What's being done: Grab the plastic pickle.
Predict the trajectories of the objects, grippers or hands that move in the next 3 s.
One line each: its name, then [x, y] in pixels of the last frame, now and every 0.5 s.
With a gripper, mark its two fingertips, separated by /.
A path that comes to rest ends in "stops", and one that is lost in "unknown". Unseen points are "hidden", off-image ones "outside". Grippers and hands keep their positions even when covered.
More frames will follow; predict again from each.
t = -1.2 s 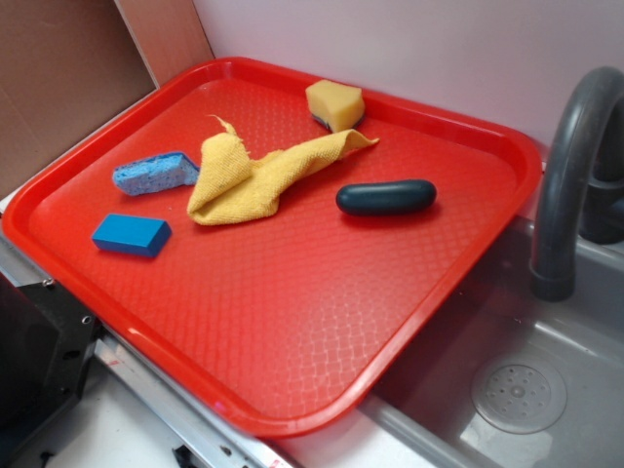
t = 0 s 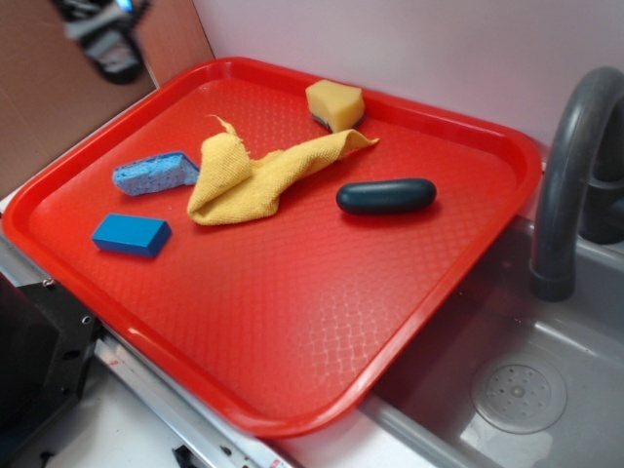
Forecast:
dark green plastic pickle: [386, 197] [386, 197] [386, 197] [386, 197] [374, 178] [323, 111] [233, 29]
robot's right gripper: [132, 16]/[144, 56] [273, 74]/[297, 123] [341, 127]/[364, 179] [368, 183]/[385, 234] [372, 189]/[385, 223] [306, 105]/[328, 132] [147, 17]/[178, 25]

